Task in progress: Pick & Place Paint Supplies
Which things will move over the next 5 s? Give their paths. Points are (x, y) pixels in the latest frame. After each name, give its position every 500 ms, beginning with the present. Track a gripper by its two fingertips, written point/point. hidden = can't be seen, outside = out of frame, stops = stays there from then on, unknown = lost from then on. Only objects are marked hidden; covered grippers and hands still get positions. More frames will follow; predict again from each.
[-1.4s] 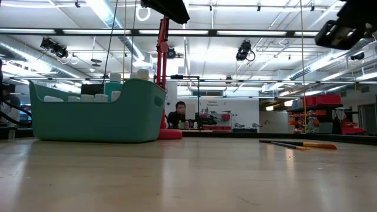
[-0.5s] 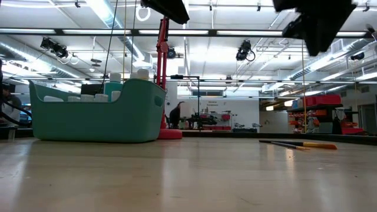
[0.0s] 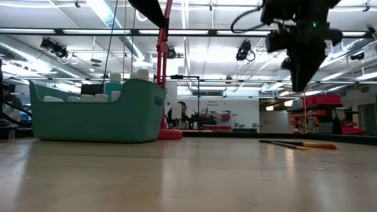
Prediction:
flat paintbrush with black handle: (292, 143) (291, 143) (291, 143) (290, 143) (287, 142) (283, 142) (282, 142) stops
thin pointed paintbrush: (290, 145) (290, 145) (290, 145) (290, 145) (302, 149) (313, 152) (318, 153) (313, 152) stops
robot's left gripper: (164, 27)/(165, 27) (165, 44)/(166, 44) (165, 48)/(166, 48) stops
robot's right gripper: (300, 90)/(297, 92) (308, 136)/(306, 136) (305, 147)/(305, 146) (307, 147)/(305, 145) (310, 149)/(310, 149) (305, 148)/(305, 148) (304, 140)/(303, 138) (307, 141)/(304, 138) (295, 148)/(292, 145) (288, 150)/(285, 147) (292, 153)/(290, 151)

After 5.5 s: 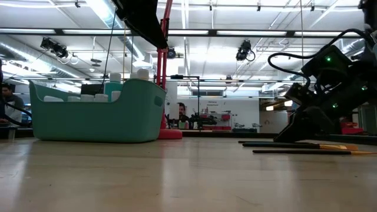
flat paintbrush with black handle: (280, 143) (280, 143) (280, 143) (279, 143) (277, 130) (267, 105) (289, 71) (348, 13) hidden hidden hidden
robot's left gripper: (164, 49)/(166, 48) (164, 49)/(166, 48) (164, 49)/(166, 48) (164, 49)/(166, 48) (180, 41)/(183, 39) (204, 74)/(208, 74) (214, 87)/(218, 88) stops
robot's right gripper: (282, 152)/(280, 150) (258, 153)/(257, 150) (255, 154)/(254, 152) (248, 147)/(248, 147) (245, 128)/(245, 128) (237, 108)/(237, 108) (263, 87)/(263, 88) (325, 34)/(324, 35) outside outside outside

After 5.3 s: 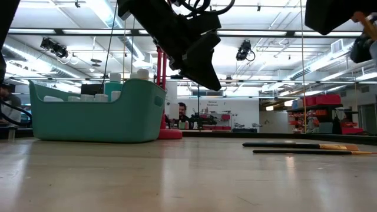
flat paintbrush with black handle: (371, 31) (373, 20) stops
small black paintbrush: (283, 143) (283, 143) (283, 143) (283, 143) (283, 143) (283, 143) (283, 143) (283, 143) (283, 143) (283, 143) (282, 131)
robot's left gripper: (215, 88)/(219, 89) (215, 89)/(219, 90) (215, 89)/(219, 90) (214, 74)/(219, 73) (213, 61)/(218, 60) stops
robot's right gripper: outside outside outside (292, 31)/(282, 38) (279, 80)/(272, 85) (280, 118)/(277, 119) (279, 124)/(277, 126) (277, 138)/(275, 139) (264, 152)/(261, 151) (256, 155)/(255, 155) (252, 143)/(252, 143)

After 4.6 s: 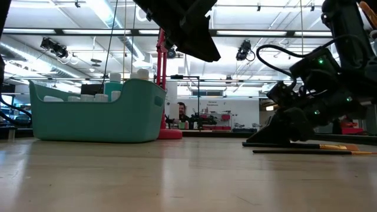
small black paintbrush: (283, 143) (282, 128) (282, 117) hidden hidden hidden hidden hidden hidden hidden hidden
robot's left gripper: (214, 61)/(219, 59) (214, 61)/(219, 59) (214, 61)/(219, 59) (214, 61)/(219, 59) (213, 60)/(218, 59) (219, 51)/(226, 48) (223, 49)/(230, 45) (223, 49)/(230, 46) (224, 49)/(230, 46) (278, 48)/(283, 42) (296, 104)/(304, 101)
robot's right gripper: (255, 154)/(255, 154) (251, 137)/(250, 137) (247, 117)/(247, 118) (276, 65)/(275, 66) (364, 13)/(361, 16) outside outside outside outside outside outside

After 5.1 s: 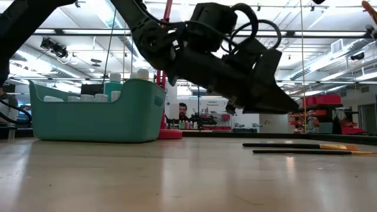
wide paintbrush with orange bristles: (300, 145) (300, 145) (300, 145) (300, 145) (300, 145) (300, 145) (301, 146) (302, 146) (305, 138) (285, 129) (260, 137)
robot's left gripper: (292, 111)/(299, 109) (290, 102)/(298, 98) (284, 68)/(290, 61) (216, 17)/(219, 12) (197, 19)/(200, 13) stops
robot's right gripper: outside (292, 35)/(285, 38) (286, 66)/(280, 71) (275, 90)/(270, 94) (276, 121)/(270, 124) (274, 147)/(268, 147) (255, 156)/(256, 154) (244, 158)/(246, 157) (243, 151)/(244, 150) (232, 98)/(232, 97) (227, 75)/(227, 75)

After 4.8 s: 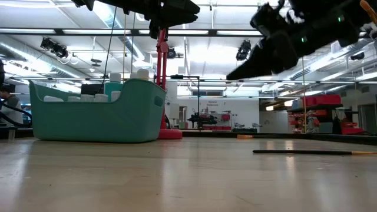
wide paintbrush with orange bristles: (259, 137) (261, 137) (262, 138) (262, 138) (262, 138) (262, 138) (262, 138) (263, 138) (273, 138) (276, 120) (299, 55)
robot's right gripper: (228, 79)/(228, 79) (229, 73)/(229, 73) (249, 77)/(250, 74) (254, 109)/(255, 107) (249, 133)/(251, 131) (252, 134)/(252, 132) (251, 140)/(249, 138) (253, 142)/(252, 141) (252, 141)/(252, 141) (250, 117)/(250, 117) (259, 56)/(259, 56)

